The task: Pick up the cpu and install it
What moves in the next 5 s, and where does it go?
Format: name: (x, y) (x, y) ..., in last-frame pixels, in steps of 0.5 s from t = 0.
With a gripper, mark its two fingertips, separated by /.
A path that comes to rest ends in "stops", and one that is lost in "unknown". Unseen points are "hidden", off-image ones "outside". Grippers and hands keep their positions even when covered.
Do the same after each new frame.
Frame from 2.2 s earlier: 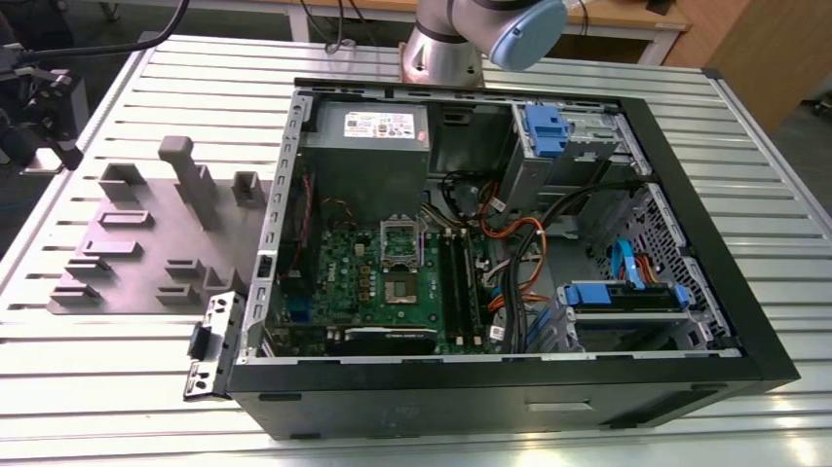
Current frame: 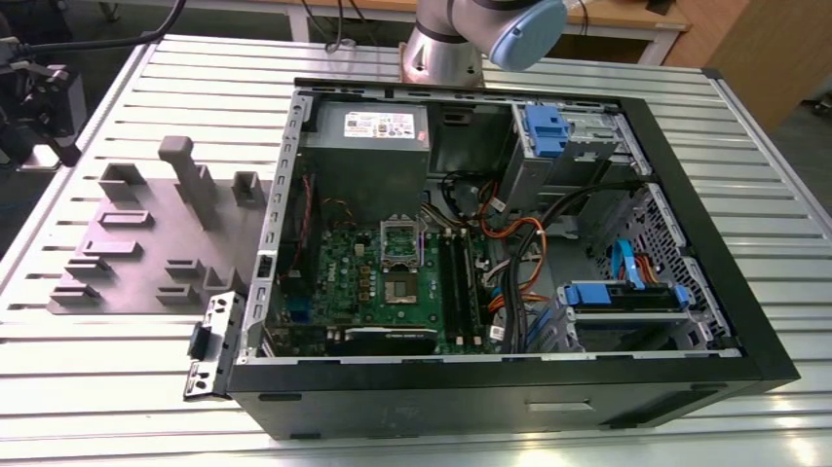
silver square cpu: (39, 157) (39, 157) (39, 156) (37, 153) (35, 151) (33, 149) (31, 147) (29, 145) (28, 143) stops
gripper: (77, 171)/(37, 170) (77, 170)/(37, 169) (76, 169)/(36, 169) (75, 167)/(34, 167) (73, 165)/(32, 165) (71, 163)/(31, 163) (70, 161)/(29, 161) (68, 159)/(27, 158) (66, 157)/(25, 156) stops

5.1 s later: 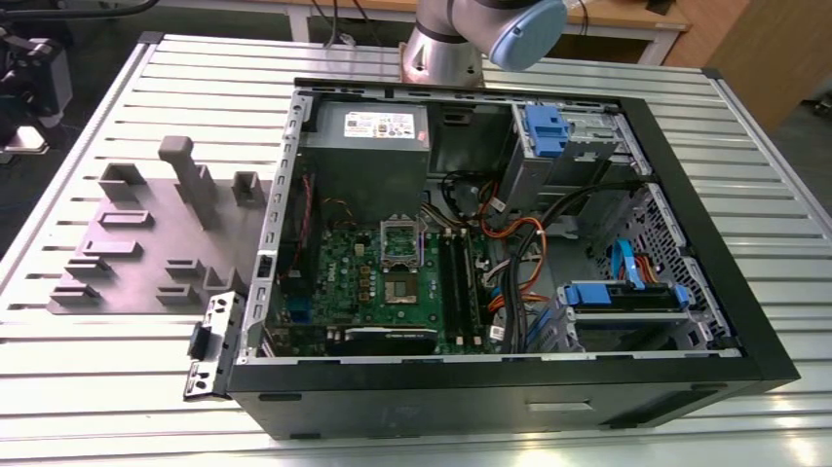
silver square cpu: (25, 139) (23, 137) (20, 134) (18, 132) (17, 129) (15, 127) (14, 125) (12, 123) stops
gripper: (63, 154)/(22, 153) (61, 151)/(19, 150) (59, 148)/(17, 148) (57, 146)/(15, 145) (56, 144)/(13, 143) (54, 142)/(11, 141) (53, 140)/(9, 140) (51, 138)/(7, 138) (49, 136)/(6, 136) stops

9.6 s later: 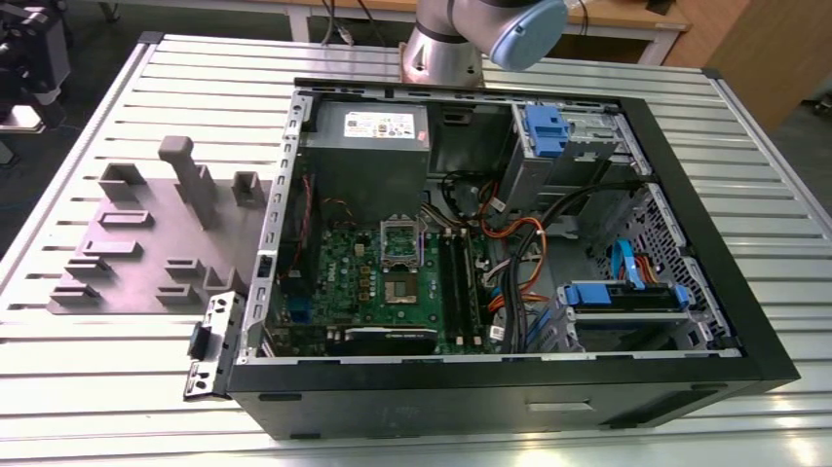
silver square cpu: (21, 118) (23, 118) (25, 118) (26, 118) (27, 118) (29, 118) (32, 118) (35, 118) (37, 118) stops
gripper: (60, 133)/(16, 133) (61, 134)/(18, 133) (63, 134)/(19, 133) (64, 134)/(20, 133) (66, 134)/(22, 133) (67, 134)/(23, 133) (69, 134)/(25, 133) (72, 134)/(29, 133) (75, 134)/(32, 133) stops

